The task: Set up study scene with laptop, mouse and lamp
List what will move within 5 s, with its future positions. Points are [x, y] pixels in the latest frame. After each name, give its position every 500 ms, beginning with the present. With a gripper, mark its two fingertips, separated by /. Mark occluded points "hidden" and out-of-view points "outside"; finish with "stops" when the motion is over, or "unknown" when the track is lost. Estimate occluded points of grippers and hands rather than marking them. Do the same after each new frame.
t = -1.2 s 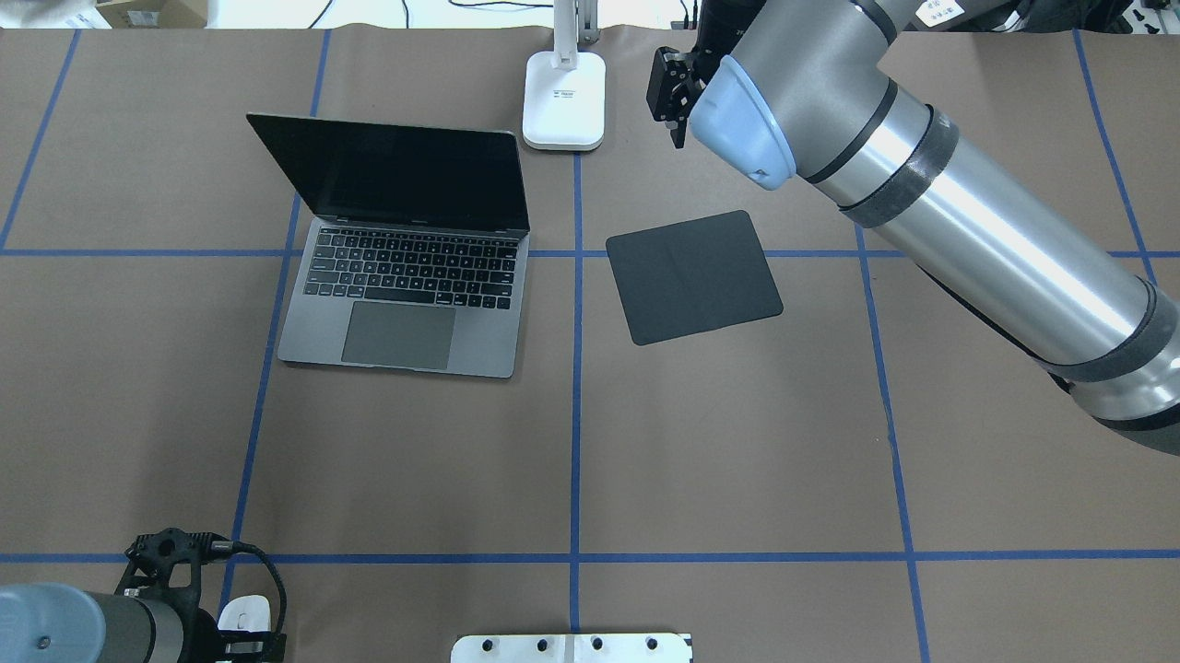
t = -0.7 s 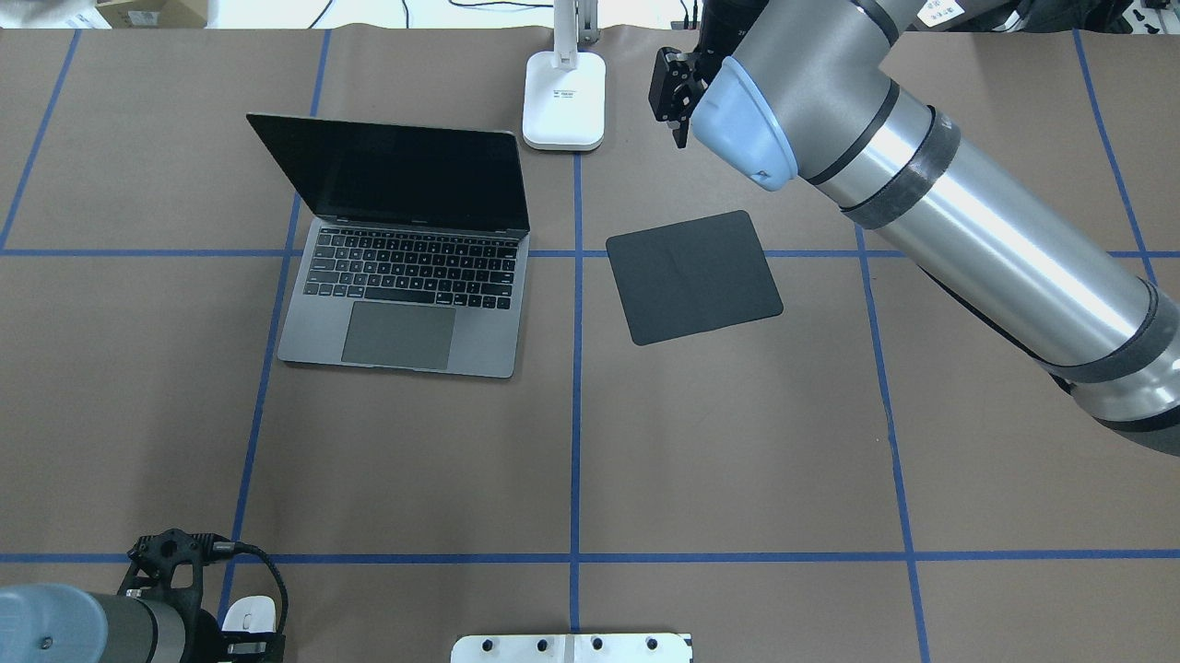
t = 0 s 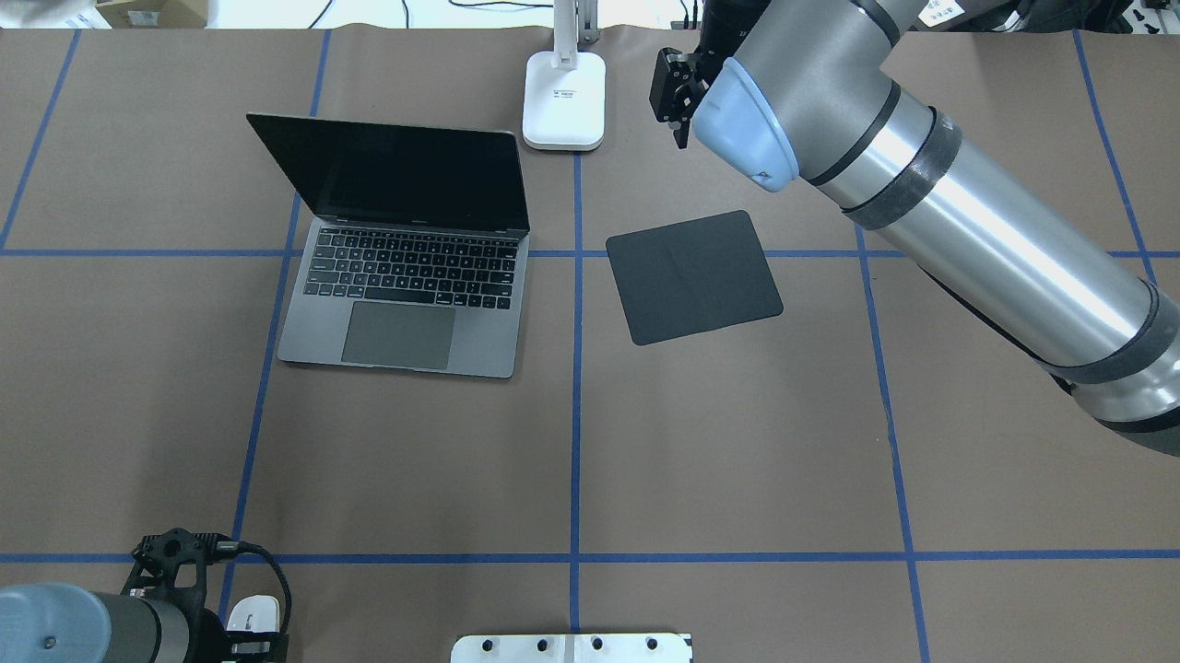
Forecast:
white computer mouse: [253, 652] [254, 618] [277, 556] [371, 467] [445, 381] [542, 330] [603, 304] [630, 295] [649, 290] [662, 287] [663, 286]
robot's left gripper: [227, 651]/[278, 649] [231, 644]/[282, 641] [249, 561]/[300, 559] [363, 454]/[413, 454] [421, 380]/[471, 379] [512, 330]/[561, 328] [583, 302]/[631, 300] [612, 287]/[657, 284] [635, 277]/[680, 273] [632, 272]/[691, 268] [560, 264]/[633, 267]
robot's right gripper: [682, 144]/[764, 126] [683, 144]/[764, 126] [695, 148]/[776, 130] [719, 156]/[800, 135] [732, 157]/[812, 136] [767, 135]/[848, 113] [791, 121]/[873, 101] [859, 108]/[939, 88] [933, 109]/[1010, 86] [993, 142]/[1066, 117] [1119, 128]/outside

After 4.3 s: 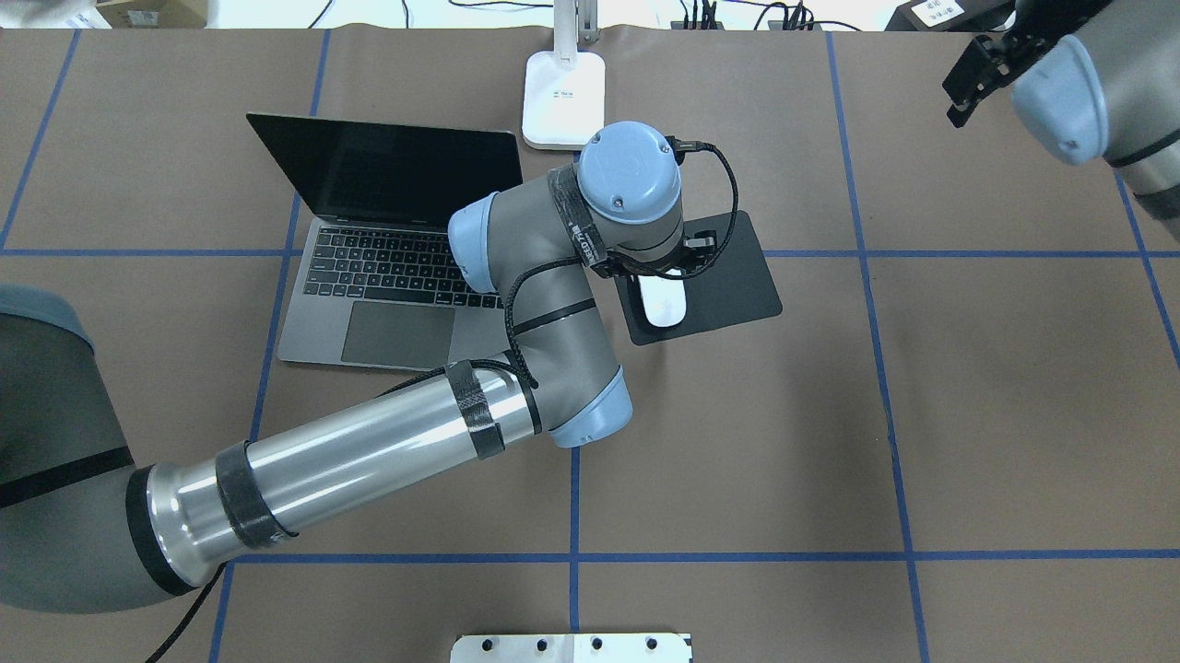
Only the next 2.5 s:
robot's left gripper: [635, 274]/[684, 270] [609, 266]/[680, 263] [391, 263]/[465, 281] [68, 193]/[135, 222] outside outside
robot's right gripper: [958, 123]/[1032, 99] [1078, 130]/[1158, 109] outside outside outside outside

